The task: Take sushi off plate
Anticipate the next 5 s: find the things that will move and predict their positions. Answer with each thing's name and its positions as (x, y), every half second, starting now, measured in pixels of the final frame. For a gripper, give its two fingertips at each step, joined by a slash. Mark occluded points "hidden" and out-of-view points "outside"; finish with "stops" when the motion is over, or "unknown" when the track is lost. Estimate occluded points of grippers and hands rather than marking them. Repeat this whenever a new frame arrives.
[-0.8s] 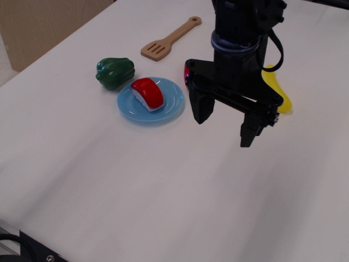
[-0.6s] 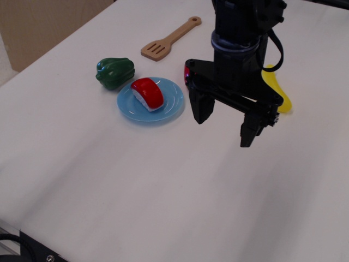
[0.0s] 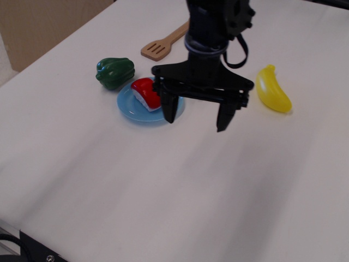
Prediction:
red and white toy sushi: (147, 94) (147, 94) (147, 94) (147, 94) (147, 94) (147, 96) (150, 107) (153, 117) (156, 127) (152, 142) (141, 145)
black robot gripper: (171, 122)/(220, 131) (146, 99)/(191, 95) (131, 94)/(171, 83) (125, 95)/(161, 80) (127, 103)/(161, 88) (132, 105)/(160, 93) (135, 115)/(164, 104) (137, 125)/(167, 115) (140, 135)/(171, 126) (136, 150)/(169, 140) (123, 153)/(162, 142)

